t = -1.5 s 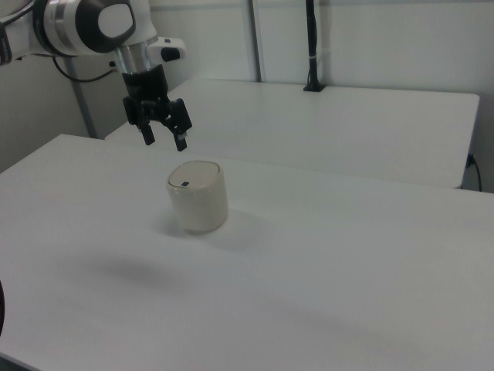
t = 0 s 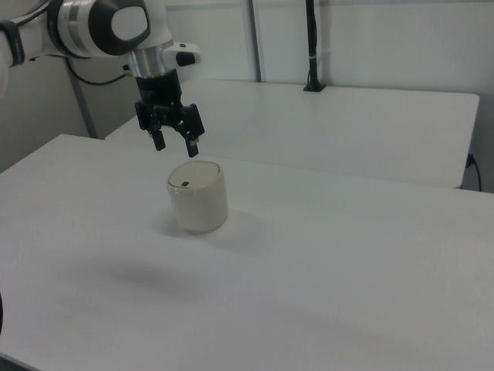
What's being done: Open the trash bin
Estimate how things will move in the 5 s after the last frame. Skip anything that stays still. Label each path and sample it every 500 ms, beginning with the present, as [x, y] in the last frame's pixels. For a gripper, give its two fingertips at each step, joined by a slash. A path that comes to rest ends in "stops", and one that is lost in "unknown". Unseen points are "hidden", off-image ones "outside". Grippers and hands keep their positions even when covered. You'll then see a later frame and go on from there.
cream trash bin lid: [194, 175] [194, 175] [194, 175] [194, 175] [194, 175] [194, 175] [194, 175] [194, 175] [194, 175] [194, 160] [196, 153]
gripper: [193, 156]/[163, 150] [186, 149]/[155, 144] [186, 148]/[155, 143] [181, 148]/[150, 143] [159, 156]/[146, 154] [153, 157]/[152, 157] [176, 153]/[176, 153] [188, 174]/[188, 174] [187, 181]/[187, 181] [186, 162]/[186, 162] [159, 139]/[159, 139]

